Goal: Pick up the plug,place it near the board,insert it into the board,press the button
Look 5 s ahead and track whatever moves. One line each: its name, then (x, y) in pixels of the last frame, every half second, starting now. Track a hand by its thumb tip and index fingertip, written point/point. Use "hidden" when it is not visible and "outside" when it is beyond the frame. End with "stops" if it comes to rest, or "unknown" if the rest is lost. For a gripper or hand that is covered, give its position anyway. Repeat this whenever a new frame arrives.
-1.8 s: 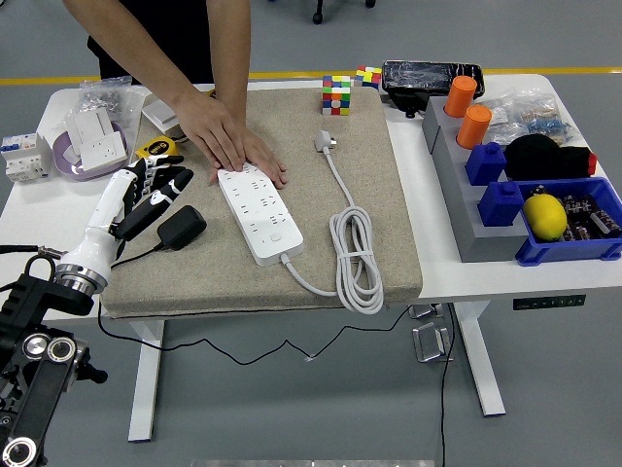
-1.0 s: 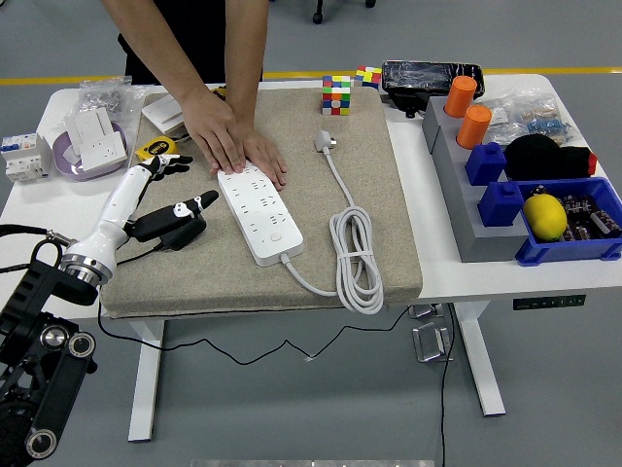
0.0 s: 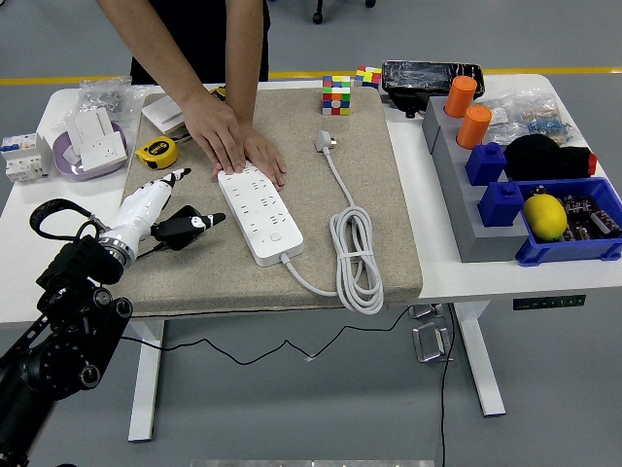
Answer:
black power adapter plug: (182, 228) (182, 228) (182, 228) (182, 226) (185, 220) (203, 191) (236, 180) (232, 198) (229, 205) stops
white and black robot hand: (224, 216)/(190, 171) (219, 228)/(188, 190) (203, 240)/(181, 202) (193, 243)/(169, 220) (198, 235)/(173, 214) (216, 209)/(190, 184) (245, 199)/(224, 167) (241, 218)/(220, 187) (238, 224)/(218, 195) stops

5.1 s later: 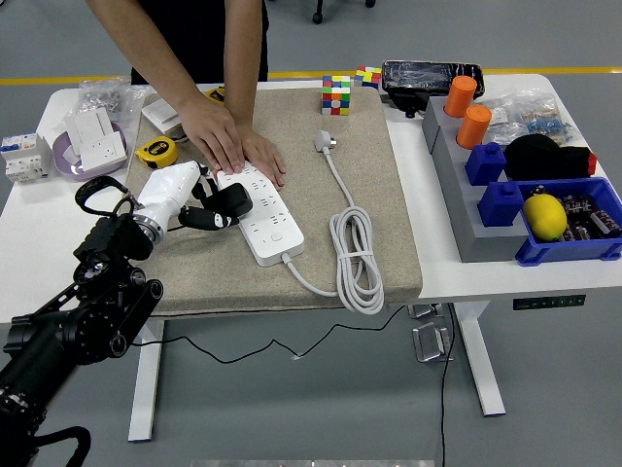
white and black robot hand: (237, 221)/(217, 193) (237, 223)/(216, 195) (237, 224)/(216, 196) (236, 225)/(215, 197) (237, 226)/(215, 198) (237, 226)/(217, 196) (236, 225)/(221, 186) (239, 224)/(222, 175) (241, 222)/(223, 175) (243, 218)/(223, 172) (246, 216)/(225, 171)

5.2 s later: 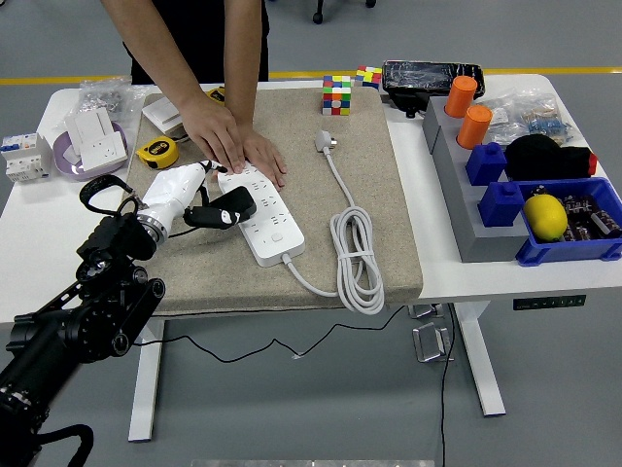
white and black robot hand: (248, 216)/(226, 170) (245, 213)/(224, 168) (245, 215)/(222, 163) (262, 169)/(228, 122) (254, 169)/(236, 151) (260, 192)/(240, 174) (270, 206)/(242, 178) (270, 218)/(240, 190) (284, 228)/(256, 195) (298, 233)/(272, 197) (304, 237)/(280, 198)

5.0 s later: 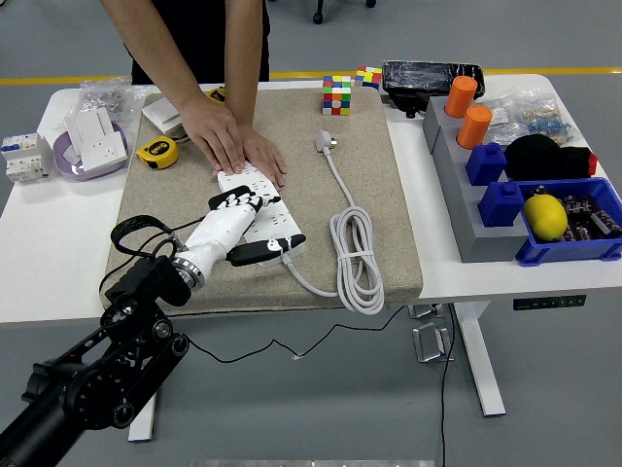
white and black robot hand: (304, 237)/(280, 198) (308, 212)/(282, 166) (292, 221)/(279, 162) (278, 259)/(285, 208) (274, 277)/(294, 239) (270, 273)/(287, 235) (264, 269)/(280, 230) (261, 274)/(277, 235) (261, 277)/(278, 236) (263, 269)/(280, 227) (261, 206)/(272, 168)

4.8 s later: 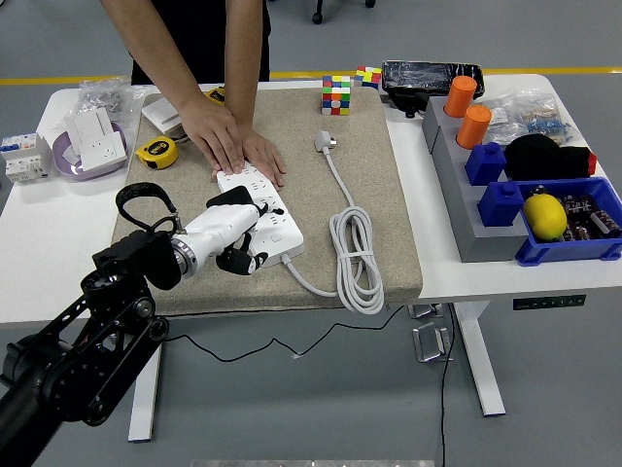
white and black robot hand: (266, 255)/(283, 212) (253, 133)/(255, 101) (181, 89)/(179, 61) (155, 95)/(176, 77) (220, 189)/(236, 154) (257, 256)/(272, 218) (264, 271)/(279, 232) (264, 271)/(277, 233) (260, 276)/(275, 238) (262, 276)/(277, 238) (260, 247)/(271, 210)

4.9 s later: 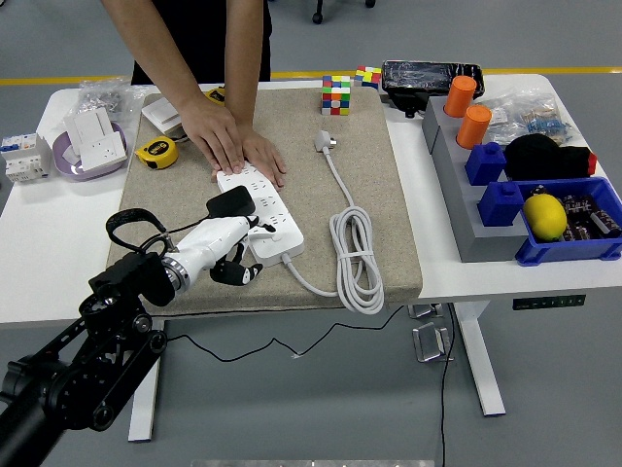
white and black robot hand: (261, 266)/(274, 231) (256, 171)/(260, 129) (245, 155)/(237, 124) (192, 92)/(186, 69) (280, 175)/(259, 110) (257, 225)/(245, 159) (240, 228)/(224, 178) (249, 228)/(230, 186) (247, 220)/(227, 187) (247, 217)/(226, 189) (245, 217)/(223, 194)

